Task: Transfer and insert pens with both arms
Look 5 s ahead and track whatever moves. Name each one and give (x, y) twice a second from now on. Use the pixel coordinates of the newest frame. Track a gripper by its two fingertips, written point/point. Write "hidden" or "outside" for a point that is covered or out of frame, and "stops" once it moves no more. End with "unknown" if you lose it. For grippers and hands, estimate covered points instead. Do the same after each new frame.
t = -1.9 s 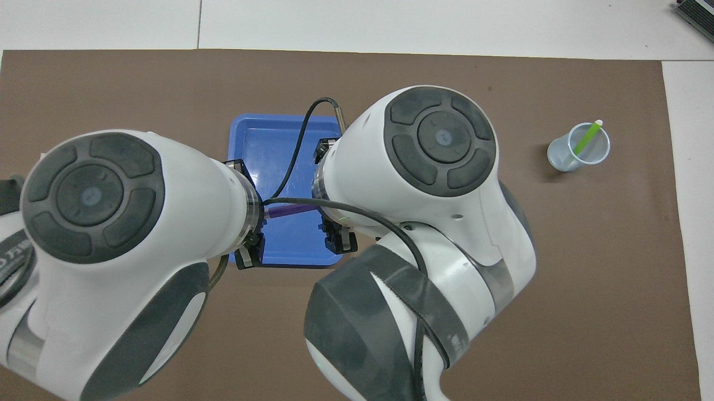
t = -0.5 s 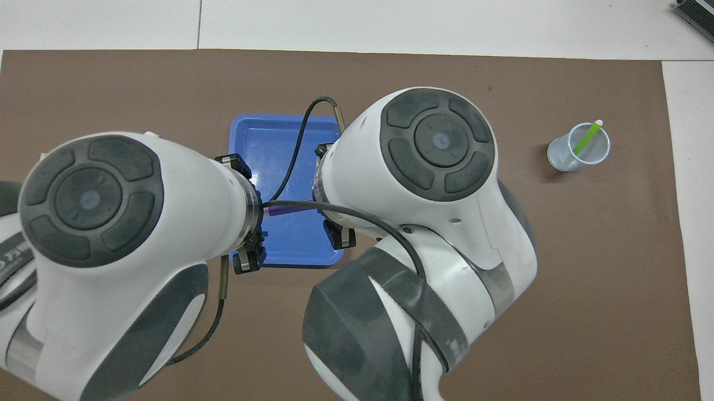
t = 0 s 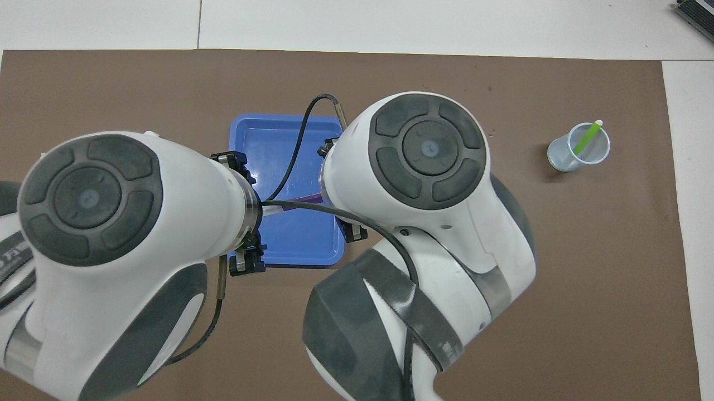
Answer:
purple pen: (299, 203) (355, 186) (421, 163) (502, 128) (562, 102) (581, 98) (590, 105) (586, 116) (585, 128) (583, 136) (582, 140)
robot's left gripper: (247, 185)/(258, 246) (217, 174)/(214, 236) (168, 162)/(145, 221) (99, 162)/(50, 206) (45, 192)/outside (1, 201)/outside outside (10, 180)/outside (11, 173)/outside (24, 168)/outside (39, 157)/outside
robot's right gripper: (336, 200)/(334, 189) (388, 178)/(383, 169) (446, 147)/(440, 140) (523, 104)/(515, 99) (582, 69)/(573, 68) (596, 67)/(586, 67) (604, 77)/(595, 77) (597, 91)/(588, 91) (596, 101)/(587, 101) (596, 112)/(587, 112) (610, 113)/(574, 112)

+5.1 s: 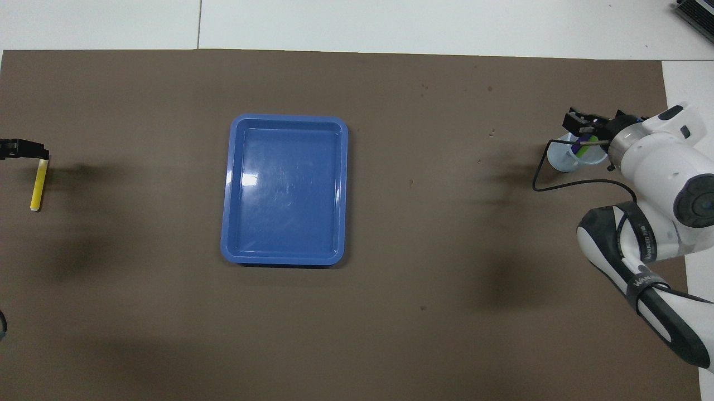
yellow pen: (40, 183) (40, 183) (40, 183) (40, 183) (40, 183) (42, 183) (44, 183) (46, 184) (45, 179) (37, 175) (21, 161)
robot's left gripper: (42, 157)/(1, 157) (53, 154)/(14, 154) (59, 156)/(21, 156) (63, 158)/(28, 158) (58, 157)/(35, 157) (50, 158)/(40, 158) (48, 158)/(42, 158) (51, 159)/(45, 159) (50, 154)/(43, 154) (39, 149)/(32, 150) (11, 129)/(4, 132)
robot's right gripper: (615, 113)/(571, 111) (618, 115)/(567, 113) (617, 138)/(563, 125) (623, 166)/(567, 149) (636, 188)/(576, 172) (642, 196)/(580, 183) (648, 202)/(584, 189) stops

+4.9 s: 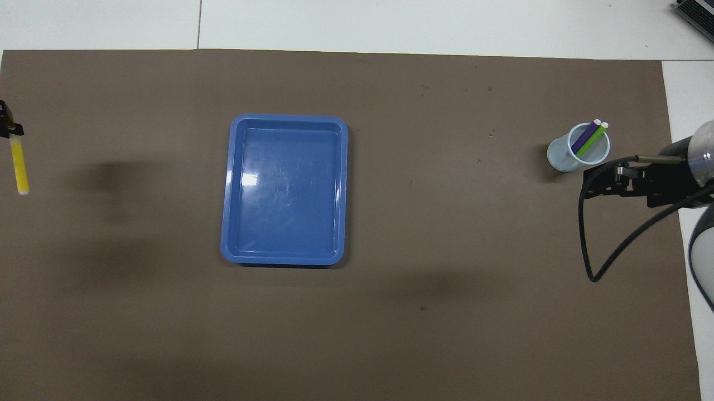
yellow pen: (18, 163) (36, 152) (66, 137) (95, 134) (117, 156) (176, 164) (224, 171) (261, 183) (271, 190) (275, 192) (277, 193)
robot's left gripper: (15, 132)/(7, 134) (16, 118)/(9, 123) (49, 114)/(44, 121) (67, 119)/(64, 128) (81, 150)/(80, 160) (143, 164)/(143, 174) (182, 173)/(183, 183) (220, 185)/(221, 195) (227, 191)/(229, 201) (231, 193)/(232, 203) (233, 194)/(234, 204)
robot's right gripper: (647, 200)/(586, 192) (599, 202)/(543, 179) (520, 214)/(480, 172) (457, 221)/(434, 170) (408, 224)/(396, 165) (371, 232)/(366, 168) (336, 232)/(332, 172) (322, 234)/(318, 176) (318, 228)/(315, 169) (314, 222)/(313, 164) (308, 223)/(306, 170)

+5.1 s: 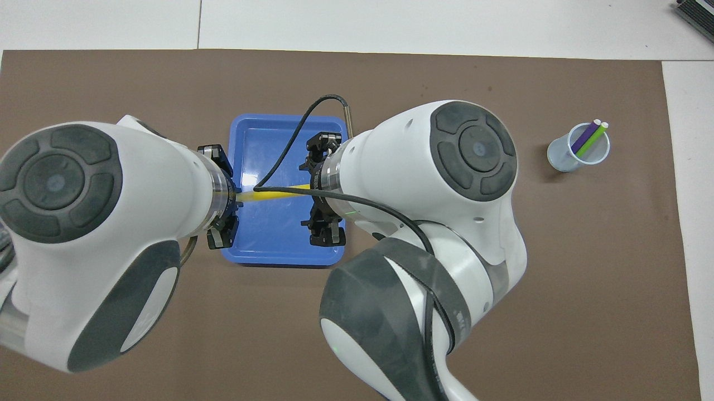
yellow pen: (278, 193) (281, 195) (281, 196) (281, 196) (280, 195) (296, 187) (358, 169) (441, 138) (502, 118) (550, 114) (593, 115)
robot's left gripper: (234, 194)/(235, 204) (236, 195)/(238, 205) (236, 195)/(237, 205) (236, 195)/(237, 205) (232, 175)/(237, 223) (226, 168)/(233, 227) (188, 153)/(187, 212) (133, 138)/(119, 195) (82, 138)/(49, 188) (45, 145)/outside (53, 136)/outside
robot's right gripper: (308, 221)/(306, 171) (305, 207)/(305, 185) (305, 201)/(305, 190) (305, 201)/(305, 190) (305, 199)/(305, 188) (320, 190)/(319, 180) (382, 163)/(378, 154) (466, 123)/(459, 117) (523, 99)/(516, 94) (585, 84)/(576, 81) (619, 93)/(610, 91)

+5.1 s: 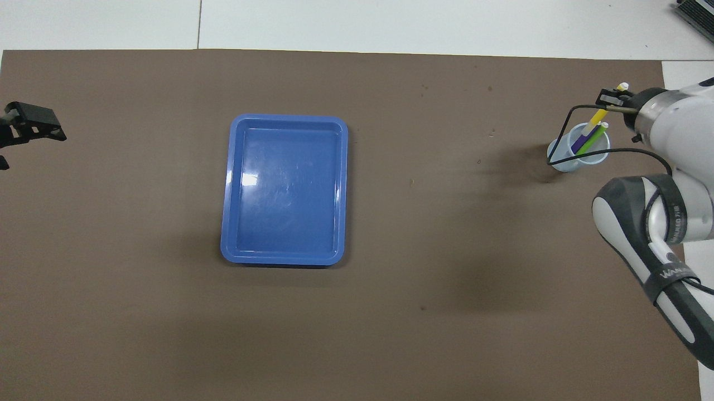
yellow pen: (599, 115) (595, 124) (589, 131) (585, 137) stops
robot's left gripper: (57, 136)/(3, 163) (60, 143)/(4, 160) (57, 154)/outside (57, 170)/outside (56, 182)/outside (58, 183)/outside (60, 183)/outside (57, 182)/outside stops
robot's right gripper: (618, 95)/(610, 93) (611, 105)/(603, 103) (605, 113)/(597, 111) (599, 120)/(588, 118) (617, 126)/(574, 117) (607, 143)/(560, 135) (599, 165)/(548, 153) (621, 185)/(563, 174) (651, 201)/(587, 192) (680, 208)/(613, 196) (673, 207)/(607, 195)

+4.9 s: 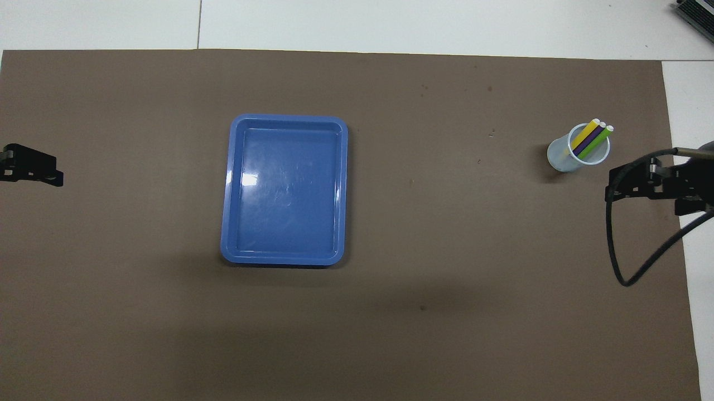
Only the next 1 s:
robot's right gripper: (675, 207)/(609, 195) (665, 207)/(600, 196) (660, 209)/(595, 198)

